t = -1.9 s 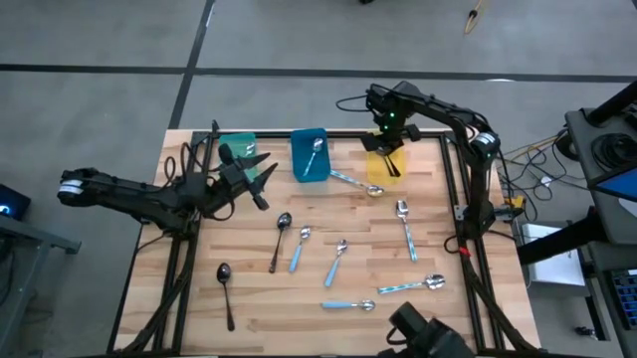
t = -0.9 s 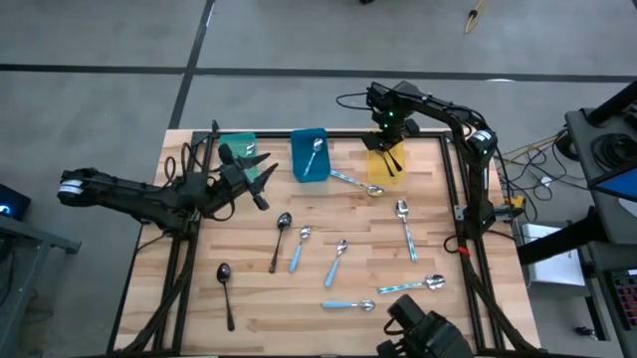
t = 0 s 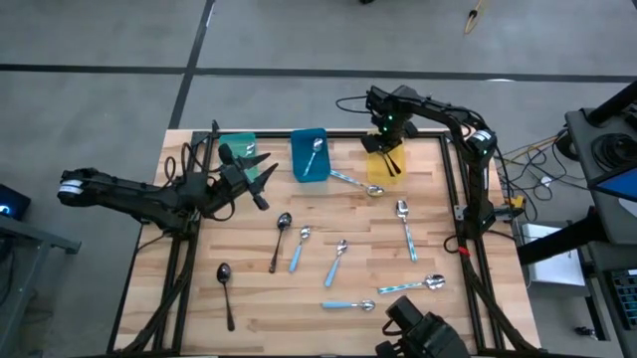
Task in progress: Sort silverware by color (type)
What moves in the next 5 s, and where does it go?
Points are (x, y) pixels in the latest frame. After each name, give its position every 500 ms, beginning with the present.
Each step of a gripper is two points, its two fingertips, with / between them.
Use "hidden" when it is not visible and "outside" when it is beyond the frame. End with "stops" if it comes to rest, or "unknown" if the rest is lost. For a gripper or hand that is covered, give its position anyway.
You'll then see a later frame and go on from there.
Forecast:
robot's left gripper: (271, 155)/(277, 163) (271, 155)/(277, 163) (271, 155)/(277, 163) (271, 155)/(277, 163) (271, 155)/(277, 163) (271, 154)/(277, 163) (275, 161)/(280, 169) (275, 185)/(279, 191) (282, 203)/(286, 208) (288, 222)/(293, 227) (296, 235)/(300, 240)
robot's right gripper: (385, 153)/(385, 153) (383, 152)/(383, 152) (382, 153)/(383, 152) (383, 156)/(383, 156) (383, 155)/(383, 155) (382, 155)/(384, 154) (376, 147)/(378, 145) (368, 150)/(370, 149) (359, 165)/(360, 163) stops

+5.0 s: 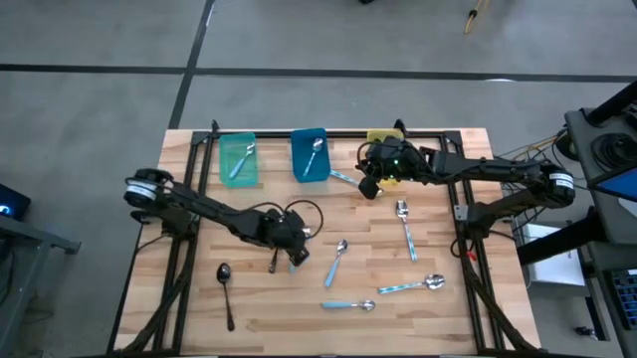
small spoon with light blue handle: (300, 249) (300, 249) (300, 249) (299, 249) (304, 244) (309, 242) (315, 245) (318, 244) (319, 241) (320, 237) (318, 233)
robot's left gripper: (296, 235)/(300, 240) (297, 236)/(304, 243) (299, 237)/(306, 244) (300, 238)/(303, 240) (303, 240)/(303, 241) (312, 229)/(312, 229) (317, 248)/(317, 248) (320, 239)/(320, 239) (321, 239)/(321, 239) (321, 235)/(321, 235) (321, 232)/(321, 232)
robot's right gripper: (356, 166)/(358, 164) (356, 166)/(358, 164) (356, 166)/(358, 164) (356, 166)/(358, 164) (357, 166)/(358, 164) (355, 179)/(356, 177) (340, 212)/(339, 209) (340, 228)/(339, 226) (337, 229)/(337, 227) (332, 235)/(330, 223) (319, 234)/(317, 221)

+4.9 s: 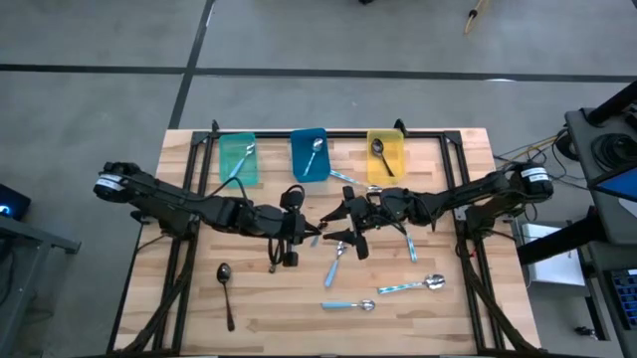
small spoon with light blue handle: (318, 234) (318, 231) (324, 237) (330, 243) (336, 250) (336, 250) (338, 250) (338, 251) (344, 260) (357, 277) (363, 281)
robot's left gripper: (321, 232)/(321, 232) (321, 232)/(321, 232) (316, 237)/(316, 241) (318, 237)/(316, 248) (336, 244)/(332, 257) (336, 246)/(335, 252) (335, 249)/(335, 249) (335, 248)/(335, 248) (336, 247)/(336, 247) (329, 245)/(329, 245) (323, 236)/(323, 236)
robot's right gripper: (322, 235)/(320, 221) (316, 229)/(316, 228) (325, 239)/(325, 239) (341, 257)/(341, 257) (343, 262)/(342, 262) (344, 263)/(343, 262) (343, 261)/(342, 261) (338, 256)/(338, 256) (339, 256)/(335, 250) (339, 239)/(339, 239) (360, 250)/(360, 250)

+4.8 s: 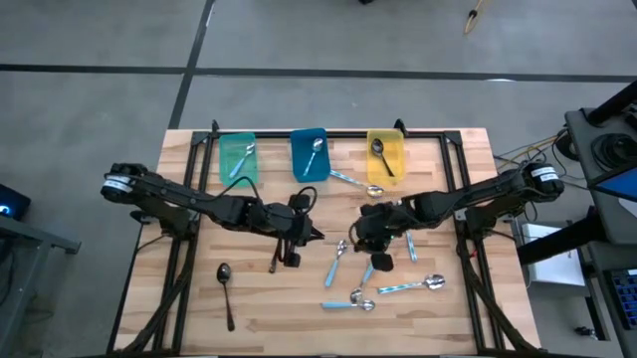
small spoon with light blue handle: (363, 281) (363, 281) (363, 281) (362, 280) (358, 274) (352, 259) (337, 249) (330, 244) (324, 241) (319, 238) (310, 227)
robot's left gripper: (324, 237)/(324, 237) (320, 240)/(320, 240) (322, 243)/(322, 243) (324, 249)/(324, 249) (326, 246)/(326, 246) (314, 226)/(314, 226) (304, 234)/(304, 234) (308, 233)/(308, 235) (320, 237)/(318, 249) (322, 228)/(321, 240) (318, 214)/(320, 225)
robot's right gripper: (355, 250)/(355, 249) (365, 262)/(365, 262) (368, 278)/(367, 271) (365, 284)/(361, 274) (360, 273)/(358, 268) (355, 261)/(355, 260) (334, 246)/(334, 245) (327, 243)/(327, 243) (318, 244)/(317, 243) (314, 238)/(314, 238) (306, 225)/(306, 225)

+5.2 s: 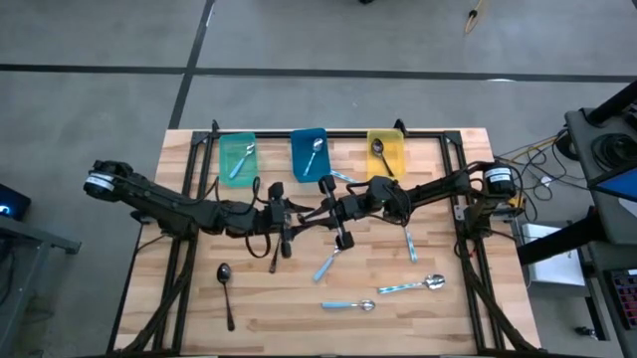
small spoon with light blue handle: (306, 222) (303, 217) (300, 212) (296, 205) (279, 182) (254, 157) (243, 151) (241, 154) (240, 156) (239, 160) (237, 162)
robot's left gripper: (314, 210)/(316, 221) (305, 205)/(308, 216) (307, 209)/(307, 210) (306, 207)/(307, 208) (281, 187)/(282, 188) (254, 156)/(254, 157) (234, 158)/(234, 159) (233, 154)/(233, 155) (235, 158)/(236, 158) (236, 161)/(237, 161) (235, 167)/(236, 167)
robot's right gripper: (303, 221)/(303, 221) (302, 216)/(301, 215) (301, 214)/(301, 213) (301, 214)/(300, 205) (311, 197)/(311, 188) (329, 180)/(330, 173) (342, 145)/(343, 142) (349, 142)/(349, 141) (352, 142)/(353, 140) stops

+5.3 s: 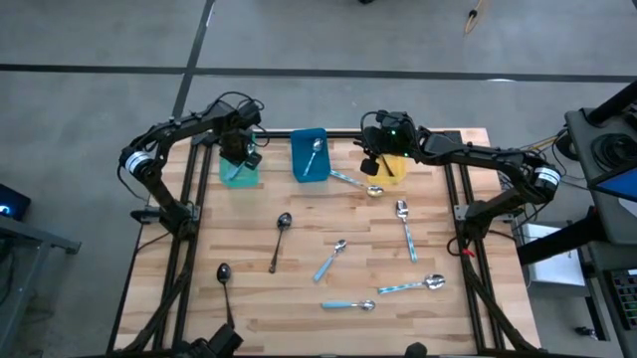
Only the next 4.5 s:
robot's left gripper: (236, 165)/(237, 166) (238, 168)/(238, 169) (237, 170)/(239, 171) (234, 167)/(238, 169) (255, 156)/(259, 159) (290, 175)/(292, 180) (292, 182)/(294, 188) (295, 172)/(296, 179) (293, 175)/(294, 182) (292, 178)/(293, 184)
robot's right gripper: (354, 141)/(355, 140) (355, 142)/(355, 140) (355, 142)/(355, 140) (355, 143)/(355, 141) (354, 142)/(355, 140) (354, 162)/(355, 161) (353, 201)/(354, 200) (408, 223)/(410, 222) stops

